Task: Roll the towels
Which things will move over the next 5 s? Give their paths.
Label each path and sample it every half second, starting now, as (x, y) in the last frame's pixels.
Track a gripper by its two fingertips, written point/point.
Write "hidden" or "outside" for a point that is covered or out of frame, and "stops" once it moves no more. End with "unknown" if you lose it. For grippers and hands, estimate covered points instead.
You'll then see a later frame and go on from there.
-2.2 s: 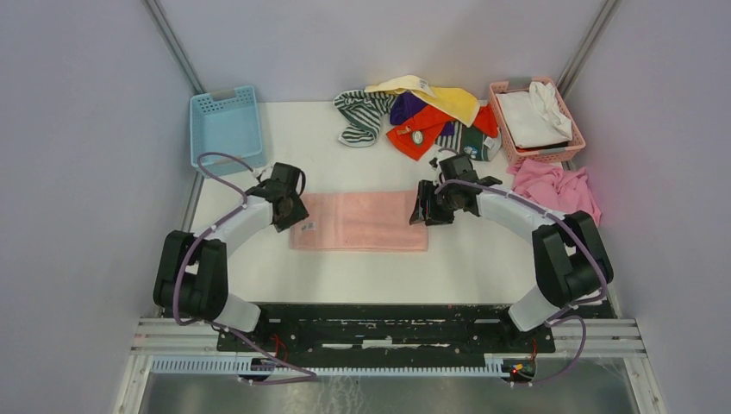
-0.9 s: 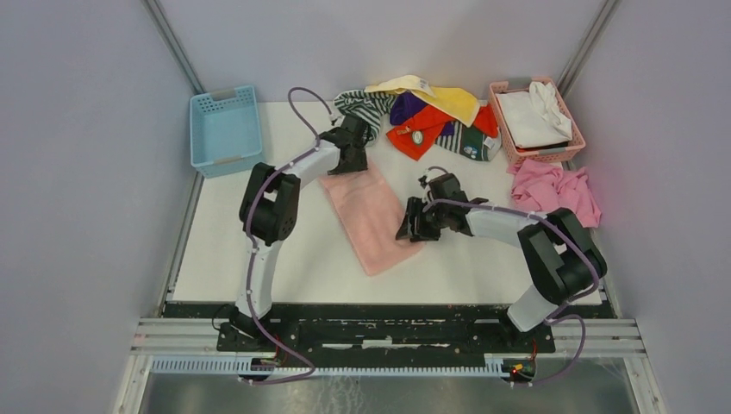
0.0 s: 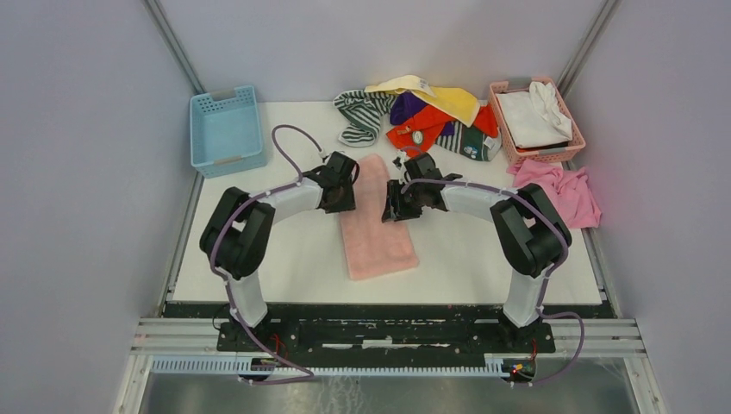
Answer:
light pink towel: (376, 220) (374, 211) (373, 205) (375, 203) (377, 201) (378, 201) (377, 203) (373, 210) (373, 210) (376, 205) (380, 201)
robot's left gripper: (340, 209)/(351, 207) (351, 184)/(366, 183) (333, 214)/(349, 211) (331, 229)/(346, 225) (306, 229)/(327, 218) (301, 250)/(319, 235) (314, 251)/(330, 236) (317, 243)/(321, 239) (303, 241)/(315, 230) (307, 247)/(320, 235) (320, 232)/(331, 222)
robot's right gripper: (383, 219)/(393, 218) (386, 222)/(398, 222) (375, 250)/(383, 246) (374, 269)/(384, 261) (352, 260)/(363, 244) (363, 264)/(367, 257) (358, 262)/(358, 262) (351, 262)/(351, 262) (350, 255)/(350, 255) (357, 247)/(357, 247) (358, 246)/(358, 246)

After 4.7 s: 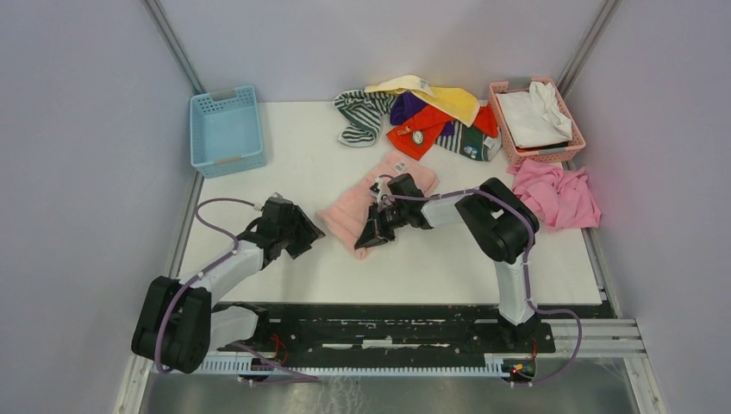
robot's left gripper: (311, 245)/(324, 234) (322, 229)/(333, 220) (331, 218)/(338, 212) (332, 217)/(339, 211) (332, 216)/(339, 210) (316, 233)/(330, 221) (302, 240)/(320, 226) (313, 227)/(331, 213) (329, 219)/(331, 218) (326, 225)/(328, 224) (325, 228)/(327, 227)
robot's right gripper: (358, 247)/(358, 247) (358, 246)/(358, 246) (364, 239)/(374, 236) (352, 251)/(361, 240) (360, 245)/(365, 238) (352, 251)/(352, 251) (349, 249)/(349, 249) (352, 246)/(352, 246) (357, 245)/(359, 245) (348, 255)/(362, 245) (346, 262)/(354, 251)

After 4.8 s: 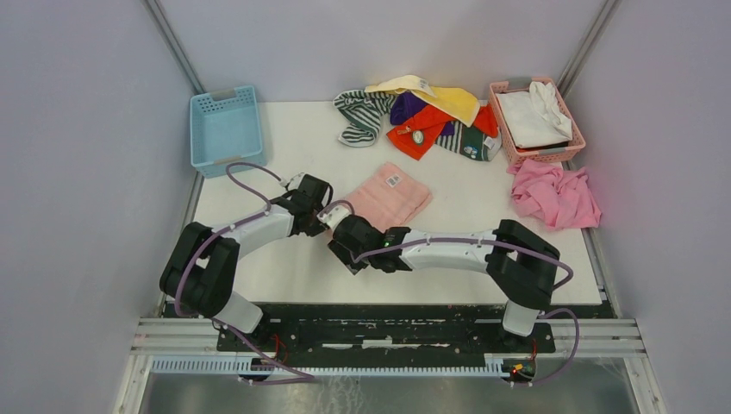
light pink towel: (379, 206) (376, 208) (373, 210) (372, 210) (377, 208) (388, 203) (394, 200) (395, 199) (391, 205) (385, 214) (384, 217)
robot's left gripper: (326, 227)/(328, 226) (323, 228)/(326, 226) (303, 231)/(324, 218) (309, 237)/(328, 222) (328, 224)/(340, 214) (342, 217)/(351, 210) (343, 216)/(352, 209) (343, 216)/(352, 209) (327, 232)/(343, 221) (323, 238)/(341, 225) (344, 215)/(361, 203)
robot's right gripper: (348, 260)/(359, 247) (348, 257)/(348, 257) (348, 248)/(348, 248) (354, 246)/(354, 246) (358, 244)/(358, 244) (364, 243)/(376, 240) (354, 242)/(367, 230) (365, 239)/(369, 235) (366, 248)/(366, 248) (370, 245)/(370, 245) (373, 245)/(373, 245)

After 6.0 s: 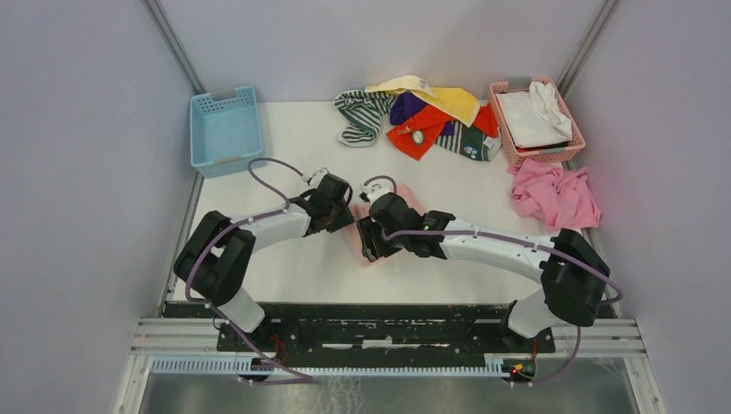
light pink towel: (385, 223) (382, 227) (378, 231) (373, 231) (377, 228) (394, 230) (412, 233) (409, 238) (394, 248) (388, 252) (391, 253)
robot's left gripper: (344, 223)/(352, 219) (339, 228)/(346, 224) (330, 238)/(339, 232) (315, 242)/(336, 227) (328, 238)/(347, 224) (349, 228)/(364, 217) (357, 225)/(373, 215) (359, 225)/(376, 215) (332, 240)/(351, 228) (333, 248)/(353, 235) (355, 244)/(372, 234)
robot's right gripper: (364, 251)/(381, 243) (352, 264)/(367, 253) (363, 265)/(363, 265) (372, 260)/(372, 260) (375, 258)/(375, 258) (378, 250)/(382, 253) (385, 238)/(402, 235) (377, 241)/(387, 240) (354, 250)/(354, 250) (364, 260)/(364, 260) (367, 258)/(367, 258)

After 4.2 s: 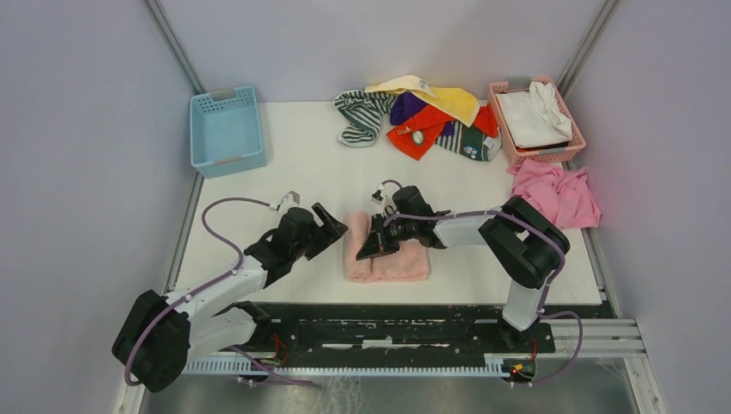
light pink towel: (386, 252) (389, 253) (393, 254) (392, 251) (374, 237) (367, 237) (364, 238) (360, 236) (356, 230) (359, 229) (362, 228)
robot's left gripper: (327, 241)/(346, 227) (344, 247)/(363, 235) (363, 242)/(375, 235) (363, 237)/(372, 233) (340, 236)/(349, 230) (329, 235)/(336, 229) (325, 238)/(332, 231) (322, 242)/(329, 234) (308, 253)/(325, 233) (323, 240)/(338, 222) (335, 231)/(343, 222)
robot's right gripper: (360, 257)/(360, 257) (366, 259)/(366, 259) (369, 257)/(370, 258) (393, 252)/(405, 250) (387, 234)/(399, 230) (368, 227)/(384, 219) (341, 249)/(358, 242) (353, 251)/(353, 251) (363, 250)/(363, 250) (365, 250)/(365, 250) (368, 248)/(372, 248)

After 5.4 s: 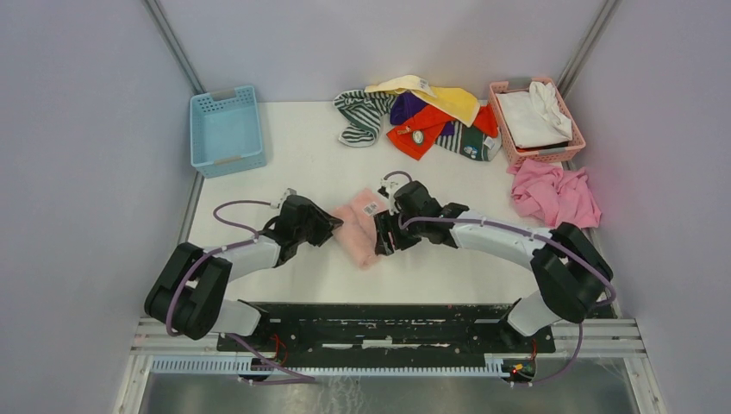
robot's left gripper: (334, 230)/(340, 222) (332, 230)/(338, 222) (331, 233)/(340, 221) (317, 238)/(334, 217) (322, 245)/(339, 225) (334, 234)/(348, 217) (345, 228)/(354, 218) stops
robot's right gripper: (376, 251)/(392, 244) (351, 259)/(367, 239) (357, 255)/(362, 249) (359, 248)/(359, 248) (356, 246)/(356, 246) (361, 246)/(361, 246) (372, 245)/(384, 244) (356, 254)/(375, 236) (352, 259)/(366, 239) (361, 251)/(375, 231) (362, 255)/(375, 234)

